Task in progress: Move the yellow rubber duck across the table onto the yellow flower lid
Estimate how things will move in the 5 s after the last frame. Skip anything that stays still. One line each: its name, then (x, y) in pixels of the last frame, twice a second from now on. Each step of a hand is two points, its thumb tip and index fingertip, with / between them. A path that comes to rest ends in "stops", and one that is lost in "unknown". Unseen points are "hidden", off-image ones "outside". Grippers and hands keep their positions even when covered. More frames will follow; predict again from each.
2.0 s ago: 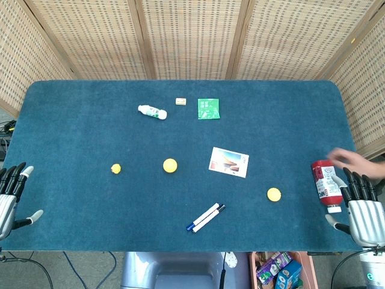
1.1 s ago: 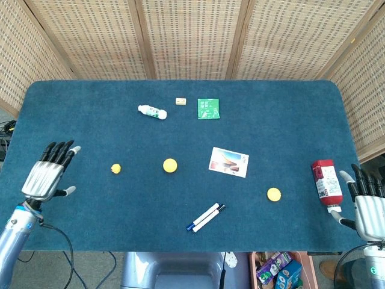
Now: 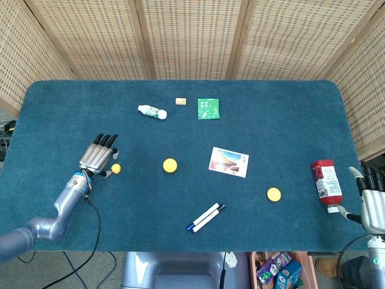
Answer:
yellow rubber duck: (116, 169) (116, 169) (118, 167) (158, 177) (186, 185) (193, 188) stops
left robot hand: (111, 172)/(115, 157) (114, 173)/(117, 163) (116, 172)/(119, 161) (154, 181)/(161, 171) (182, 188)/(194, 180) (189, 192)/(200, 183) (187, 194)/(215, 174) (158, 165)/(180, 128) (63, 180)/(54, 134) (45, 189)/(31, 142) (42, 189)/(26, 142)
right robot hand: (339, 207)/(350, 167) (340, 206)/(351, 167) (340, 206)/(352, 167) (341, 207)/(353, 167) (345, 207)/(360, 168) (346, 205)/(362, 167) (346, 206)/(361, 167) (343, 207)/(357, 168) (318, 206)/(322, 167) (252, 199)/(239, 168) (208, 195)/(191, 177)

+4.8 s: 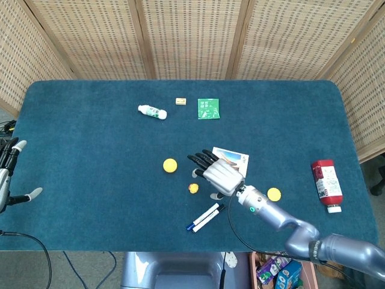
yellow rubber duck: (193, 188) (193, 188) (193, 188) (193, 188) (194, 189) (203, 182) (246, 186) (270, 193) (273, 194) stops
left robot hand: (42, 189)/(26, 141) (42, 190)/(26, 142) (43, 190)/(29, 142) (43, 190)/(29, 142) (43, 189)/(28, 141) (44, 190)/(31, 142) (49, 193)/(37, 146) (51, 196)/(42, 148) stops
right robot hand: (211, 196)/(194, 175) (203, 195)/(186, 180) (199, 193)/(186, 183) (197, 192)/(187, 184) (198, 192)/(188, 185) (207, 185)/(198, 177) (250, 190)/(241, 181) (276, 198)/(266, 188) (279, 199)/(269, 188) (279, 200)/(270, 188) (281, 200)/(269, 185)

